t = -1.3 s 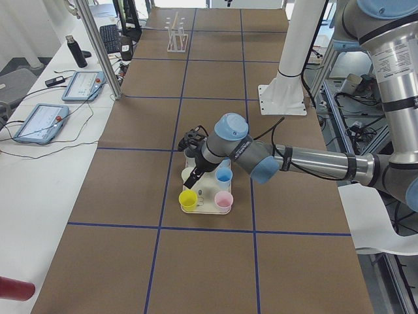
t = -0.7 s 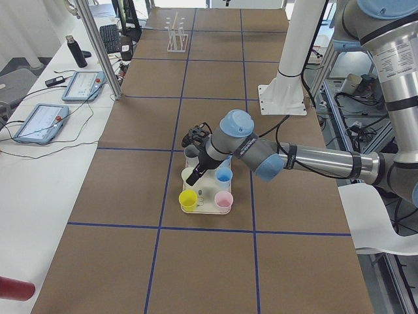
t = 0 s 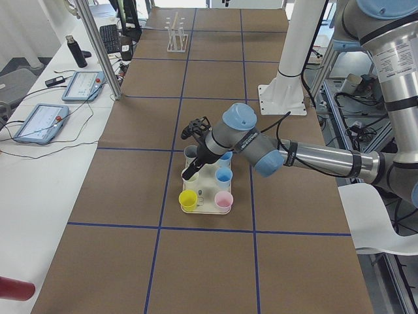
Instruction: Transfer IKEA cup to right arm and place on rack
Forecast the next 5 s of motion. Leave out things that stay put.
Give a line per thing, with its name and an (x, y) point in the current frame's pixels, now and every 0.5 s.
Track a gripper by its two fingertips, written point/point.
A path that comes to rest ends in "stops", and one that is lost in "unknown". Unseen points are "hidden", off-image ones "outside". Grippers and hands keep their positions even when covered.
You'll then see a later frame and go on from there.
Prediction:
robot's left gripper: (185, 178)/(199, 164) (186, 176)/(201, 163) (192, 185)/(205, 169) (207, 204)/(217, 184) (222, 216)/(227, 195) (228, 208)/(232, 187) (227, 213)/(230, 193) (222, 217)/(225, 197) (220, 216)/(223, 198) (221, 213)/(224, 198) (221, 208)/(222, 206)

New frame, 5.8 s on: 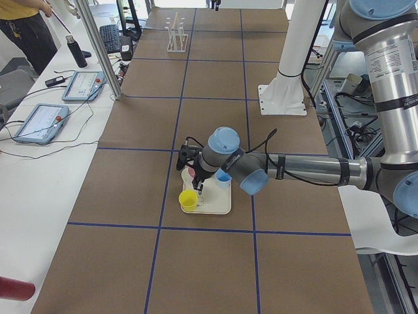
pink cup: (193, 173) (179, 131) (183, 95) (184, 69) (182, 61) (180, 54) (179, 55) (180, 55) (183, 50) (186, 46) (190, 44)
robot's left gripper: (195, 184)/(195, 184) (181, 137)/(181, 136) (182, 93)/(182, 92) (191, 72)/(191, 72) (191, 58)/(190, 58) (181, 63)/(181, 62) (176, 61)/(175, 61) (184, 62)/(183, 61) (187, 56)/(187, 56) (191, 53)/(190, 52) (195, 50)/(195, 49)
robot's right gripper: (217, 11)/(213, 9) (211, 9)/(209, 8) (197, 7)/(195, 6) (179, 16)/(180, 14) (178, 37)/(182, 40) (188, 42)/(194, 51) (191, 40)/(198, 51) (189, 36)/(196, 49) stops

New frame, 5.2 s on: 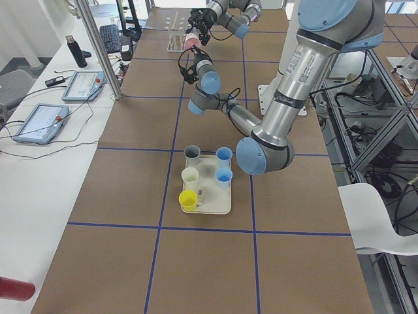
pink cup: (192, 43) (192, 42) (193, 41) (193, 40) (192, 40) (187, 35) (180, 29) (173, 22) (177, 21) (181, 21) (182, 22)
robot's left gripper: (196, 50)/(196, 49) (197, 49)/(197, 48) (198, 49)/(197, 48) (199, 53)/(195, 46) (201, 60)/(192, 46) (199, 64)/(191, 49) (198, 67)/(190, 52) (198, 70)/(190, 55) stops
robot's right gripper: (188, 35)/(196, 48) (186, 35)/(193, 47) (185, 35)/(192, 46) (186, 36)/(192, 46) (185, 35)/(191, 45) (182, 32)/(187, 42) (173, 25)/(177, 31) (168, 17)/(171, 16) (175, 14)/(177, 11) (178, 16)/(179, 12) (178, 18)/(180, 14)

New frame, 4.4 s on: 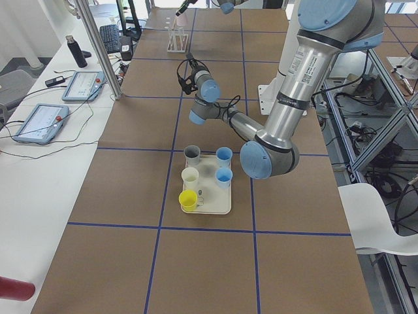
pink cup: (181, 21) (182, 22) (182, 24) (182, 26) (182, 29) (182, 31) stops
robot's left gripper: (198, 72)/(189, 57) (198, 72)/(190, 57) (198, 72)/(190, 57) (198, 71)/(190, 56) (198, 71)/(190, 56) (199, 84)/(194, 67) (188, 123)/(192, 104) (176, 177)/(185, 160) (178, 207)/(187, 190) (184, 215)/(192, 197) (183, 214)/(190, 197)
robot's right gripper: (177, 15)/(179, 12) (178, 17)/(180, 13) (178, 19)/(180, 15) (178, 24)/(180, 20) (178, 26)/(181, 21) (180, 25)/(182, 20) (183, 29)/(185, 25) (185, 33)/(187, 29) stops

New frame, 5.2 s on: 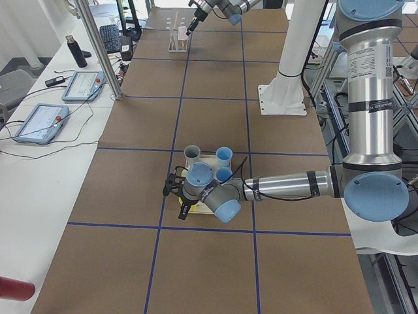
yellow cup: (188, 200) (189, 200) (190, 201) (191, 200) (186, 181) (184, 142) (185, 95) (186, 48) (186, 31) (188, 27) (190, 24)
robot's left gripper: (182, 215)/(189, 198) (184, 214)/(188, 202) (187, 208)/(187, 206) (189, 207)/(189, 206) (185, 194)/(185, 194) (186, 145)/(186, 144) (188, 92)/(188, 92) (189, 51)/(189, 51) (189, 40)/(189, 40) (191, 35)/(191, 35) (194, 34)/(194, 34)
robot's right gripper: (188, 35)/(188, 32) (188, 36)/(189, 32) (188, 37)/(189, 33) (189, 39)/(190, 36) (190, 40)/(191, 37) (194, 41)/(196, 42) (198, 39)/(201, 45) (202, 26)/(208, 38) (203, 14)/(211, 30) (196, 11)/(204, 28) (191, 11)/(199, 28)

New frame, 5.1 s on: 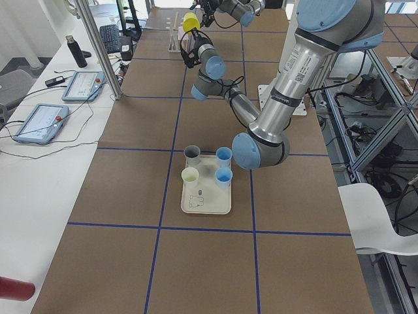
yellow cup: (191, 24) (191, 22) (193, 21) (193, 20) (194, 20) (194, 19) (193, 18) (189, 18) (188, 17) stops
robot's left gripper: (194, 33)/(194, 33) (194, 31)/(194, 30) (197, 31)/(196, 30) (197, 30)/(197, 30) (197, 30)/(197, 29) (197, 33)/(195, 27) (198, 42)/(191, 25) (194, 53)/(189, 36) (193, 58)/(188, 41) (192, 60)/(187, 43) (192, 62)/(187, 45)
robot's right gripper: (191, 11)/(198, 28) (188, 10)/(195, 27) (185, 9)/(192, 26) (185, 9)/(192, 26) (185, 12)/(191, 27) (185, 15)/(190, 26) (185, 14)/(190, 25) (179, 13)/(183, 20) (177, 11)/(179, 11) (182, 11)/(183, 7) (182, 12)/(182, 6)

